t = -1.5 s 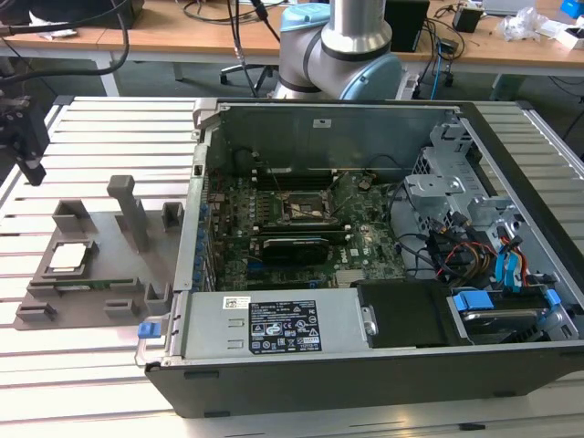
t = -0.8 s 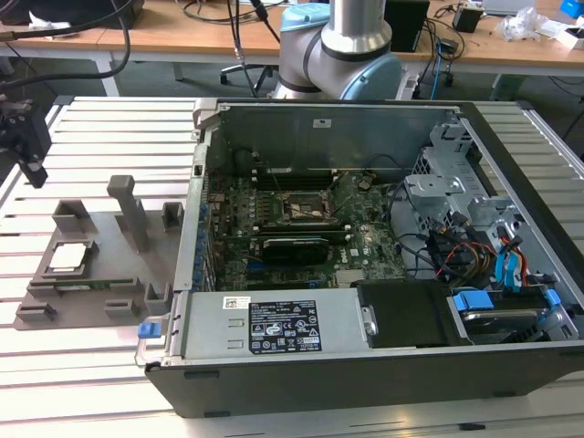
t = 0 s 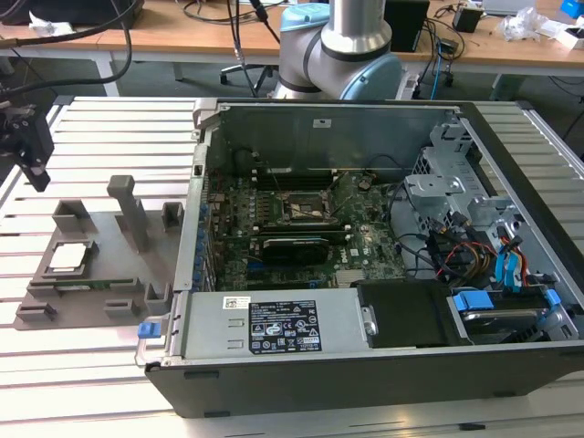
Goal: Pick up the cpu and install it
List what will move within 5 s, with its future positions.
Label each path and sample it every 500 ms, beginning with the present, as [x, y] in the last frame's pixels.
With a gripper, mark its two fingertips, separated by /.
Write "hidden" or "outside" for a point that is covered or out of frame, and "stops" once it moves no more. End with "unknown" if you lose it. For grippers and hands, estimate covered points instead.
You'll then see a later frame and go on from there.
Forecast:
gripper: [43, 189]/outside [44, 191]/outside [46, 193]/outside [49, 198]/[1, 200] [51, 200]/[3, 203] [52, 202]/[5, 204] [53, 203]/[6, 206] [54, 205]/[7, 207] [55, 207]/[8, 209] stops

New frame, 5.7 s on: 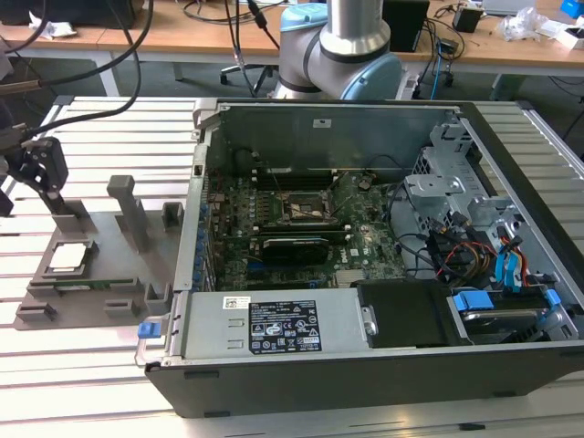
gripper: [57, 211]/[12, 213] [58, 212]/[13, 214] [59, 213]/[14, 215] [60, 215]/[15, 217] [61, 216]/[16, 219] [63, 219]/[18, 221] [65, 222]/[21, 224] [66, 227]/[23, 230] stops

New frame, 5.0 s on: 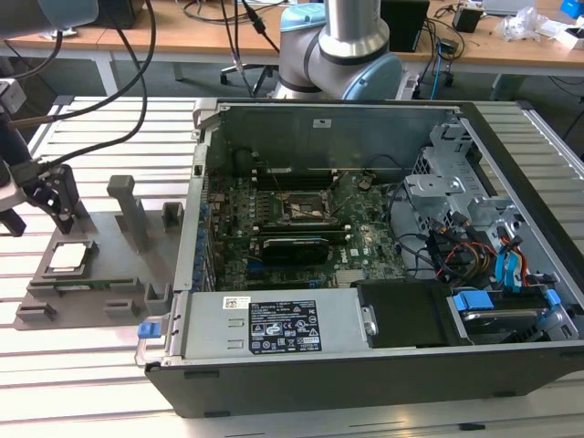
gripper: [68, 231]/[25, 234] [69, 232]/[26, 235] [70, 234]/[27, 236] [71, 235]/[28, 237] [72, 236]/[29, 239] [73, 238]/[30, 240] [74, 240]/[33, 243] [76, 242]/[34, 245] [77, 243]/[35, 246] stops

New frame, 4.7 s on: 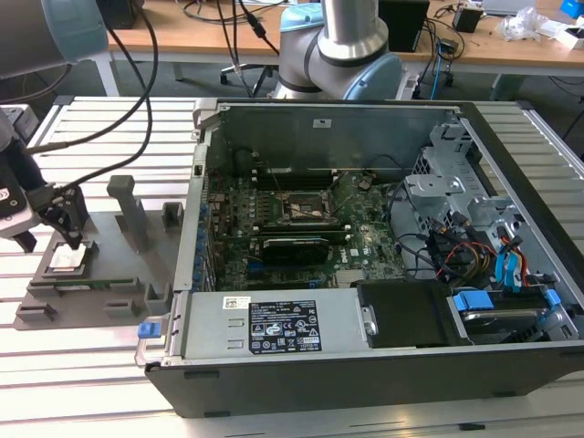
gripper: [77, 247]/[35, 249] [76, 249]/[35, 252] [78, 253]/[37, 255] [83, 257]/[43, 260] [87, 257]/[48, 260] [90, 256]/[51, 258] [90, 257]/[51, 260] stops

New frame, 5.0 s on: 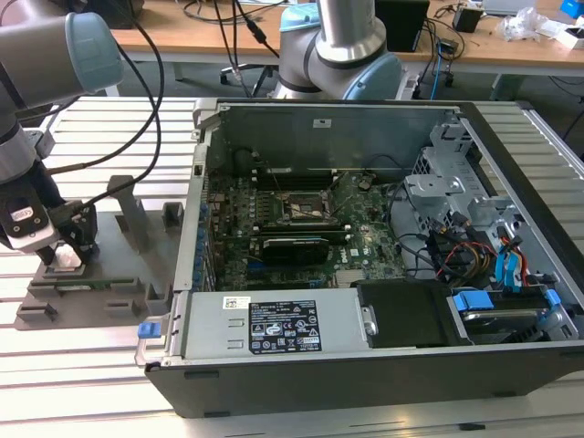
silver square CPU: [68, 256] [63, 251] [59, 246] [55, 241] [52, 237] [47, 230] [42, 224] [37, 219] [32, 212] [28, 206] [24, 200]
gripper: [86, 259]/[54, 261] [82, 253]/[50, 255] [79, 249]/[47, 251] [75, 243]/[42, 245] [72, 238]/[38, 240] [68, 232]/[34, 234] [65, 227]/[30, 229] [61, 222]/[26, 224] [56, 214]/[19, 217] [52, 208]/[15, 211] [47, 201]/[9, 203]

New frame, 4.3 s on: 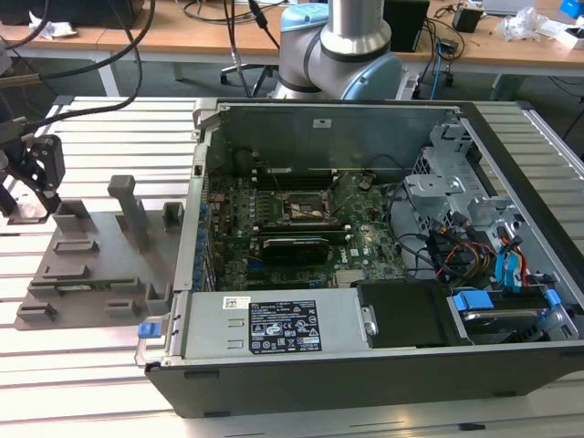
silver square CPU: [29, 208] [25, 202] [21, 196] [17, 191] [13, 185] [8, 177] [4, 171] [2, 166] [0, 161] [10, 160] [20, 160]
gripper: [53, 210]/[16, 212] [49, 204]/[12, 206] [45, 198]/[7, 200] [42, 193]/[3, 195] [39, 188]/outside [34, 181]/outside [29, 174]/outside [23, 165]/outside [22, 163]/outside [26, 163]/outside [38, 163]/outside

